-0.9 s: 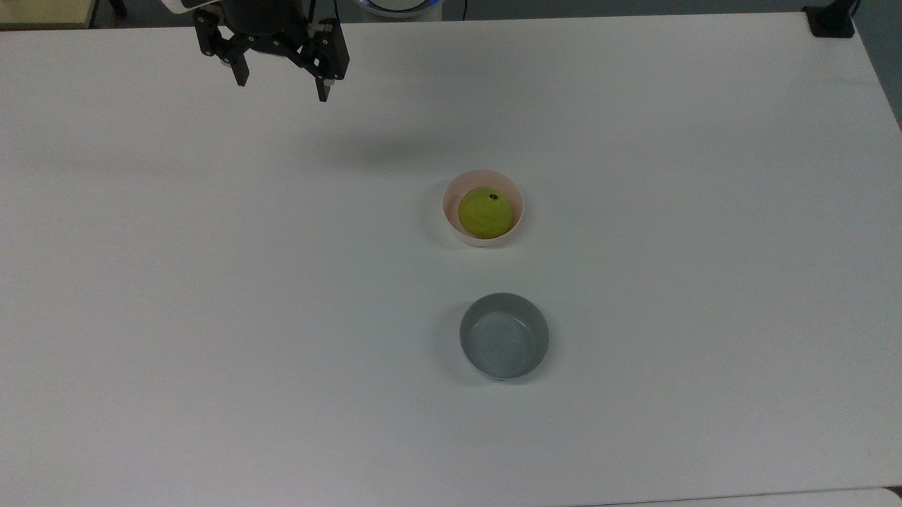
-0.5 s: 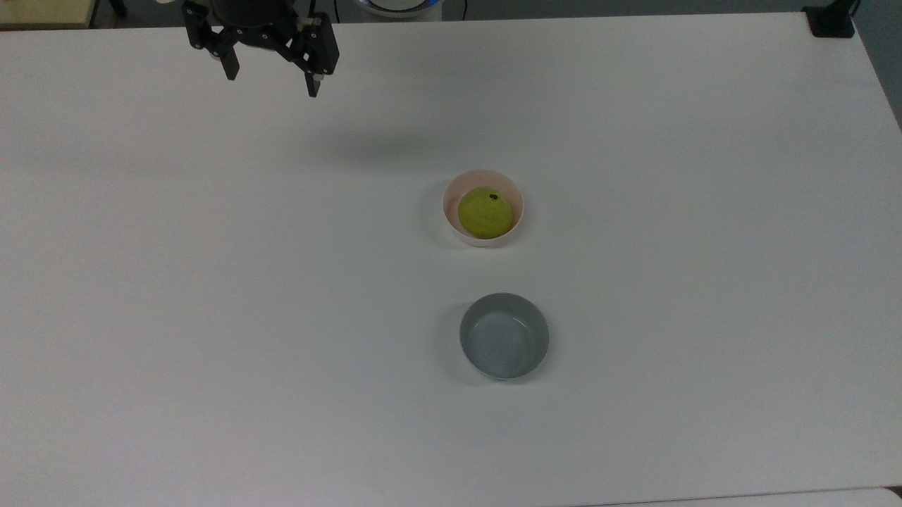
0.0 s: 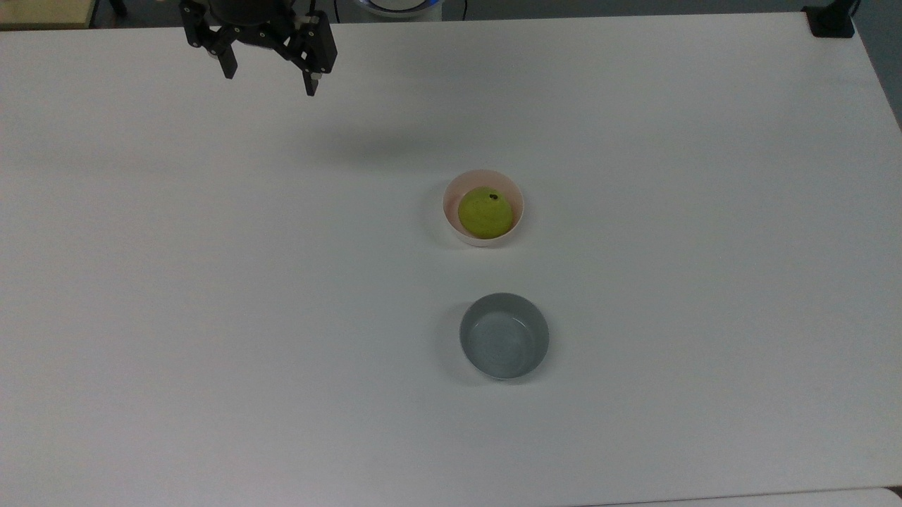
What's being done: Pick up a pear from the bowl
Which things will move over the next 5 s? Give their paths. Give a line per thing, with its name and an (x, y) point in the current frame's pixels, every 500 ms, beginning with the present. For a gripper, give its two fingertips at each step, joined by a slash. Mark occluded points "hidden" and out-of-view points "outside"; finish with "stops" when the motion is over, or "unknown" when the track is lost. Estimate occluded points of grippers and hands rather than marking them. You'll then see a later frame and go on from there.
green pear: (485, 213) (485, 213) (485, 213) (485, 213) (485, 213) (485, 213) (485, 213) (487, 213) (490, 211) (483, 174) (411, 148)
black robot gripper: (230, 77)/(310, 94) (246, 82)/(328, 97) (357, 106)/(437, 106) (430, 147)/(506, 140) (452, 184)/(521, 174) (460, 205)/(522, 193) (461, 212)/(517, 199) (465, 217)/(512, 205) (468, 216)/(514, 204) (456, 178)/(508, 167) (379, 151)/(439, 144)

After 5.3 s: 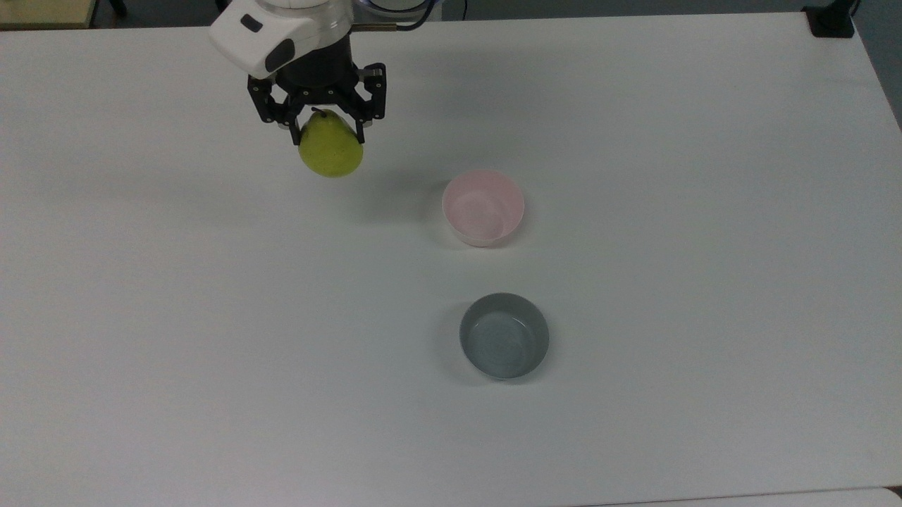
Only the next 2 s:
green pear: (331, 144) (343, 169) (366, 214) (369, 232) (369, 232)
black robot gripper: (297, 144)/(361, 142) (311, 169)/(372, 166) (337, 214)/(391, 208) (341, 230)/(393, 225) (334, 229)/(397, 222)

